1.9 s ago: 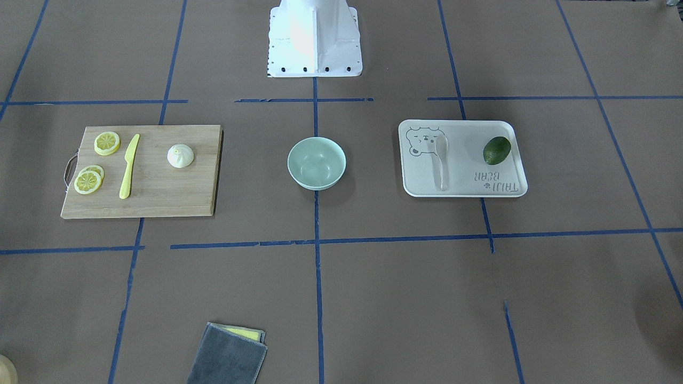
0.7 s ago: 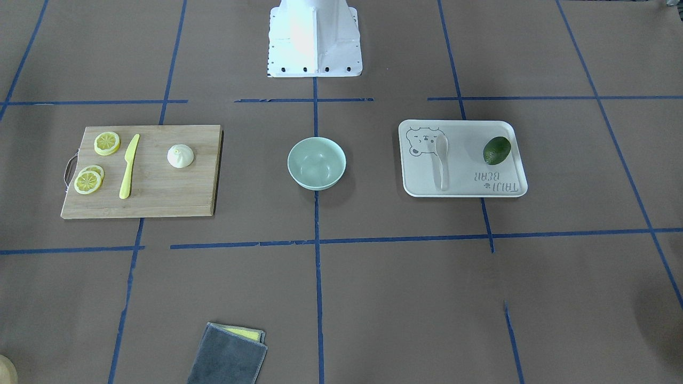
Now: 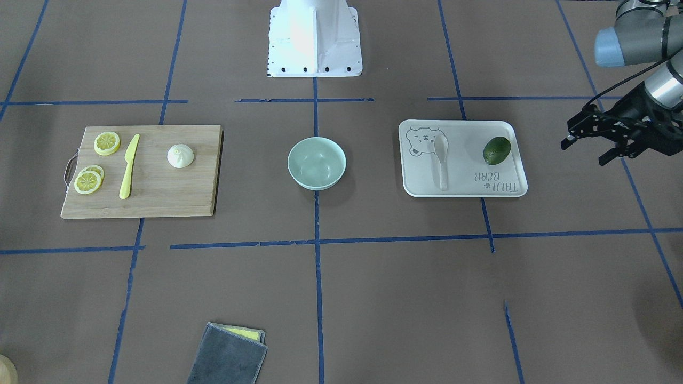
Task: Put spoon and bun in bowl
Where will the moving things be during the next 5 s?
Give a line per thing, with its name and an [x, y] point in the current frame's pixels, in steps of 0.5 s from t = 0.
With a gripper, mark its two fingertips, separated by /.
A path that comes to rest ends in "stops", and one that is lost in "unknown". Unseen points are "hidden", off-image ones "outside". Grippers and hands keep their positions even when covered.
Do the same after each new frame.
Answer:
white spoon: [441, 160] [441, 160] [441, 160] [441, 160] [441, 160] [428, 159] [387, 156] [336, 158] [327, 161] [326, 166] [326, 172]
robot's left gripper: [598, 162]/[563, 147] [505, 164]/[472, 156] [462, 166]/[429, 162] [457, 170]/[427, 168] [452, 173]/[433, 171] [438, 171]/[432, 171] [388, 170]/[382, 170] [342, 171]/[337, 173] [336, 172]/[328, 175] [375, 167]/[343, 171] [441, 171]/[404, 169]
robot's right gripper: outside outside outside outside outside outside outside outside outside [35, 146]/outside [127, 153]/[86, 157]

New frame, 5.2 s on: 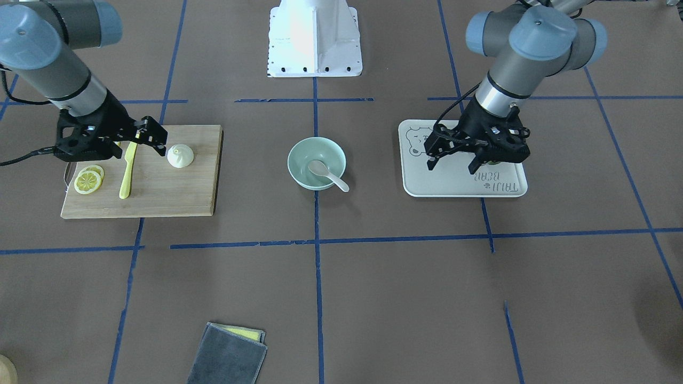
white bun: [180, 156] [180, 156] [180, 156] [183, 155] [192, 152] [227, 152] [290, 156] [304, 158] [318, 161] stops
robot's left gripper: [467, 172]/[429, 169] [523, 177]/[482, 170] [525, 176]/[484, 168] [525, 175]/[483, 167] [525, 175]/[484, 167] [555, 171]/[512, 164] [589, 169]/[544, 161] [592, 169]/[547, 161] [613, 168]/[566, 160] outside/[671, 161] outside
robot's right gripper: [160, 154]/[120, 156] [201, 154]/[163, 156] [201, 158]/[165, 160] [198, 155]/[167, 157] [194, 154]/[176, 154] [233, 148]/[216, 148] [318, 155]/[299, 153] [335, 155]/[308, 152] [311, 157]/[277, 153] [182, 162]/[144, 161] [24, 158]/outside

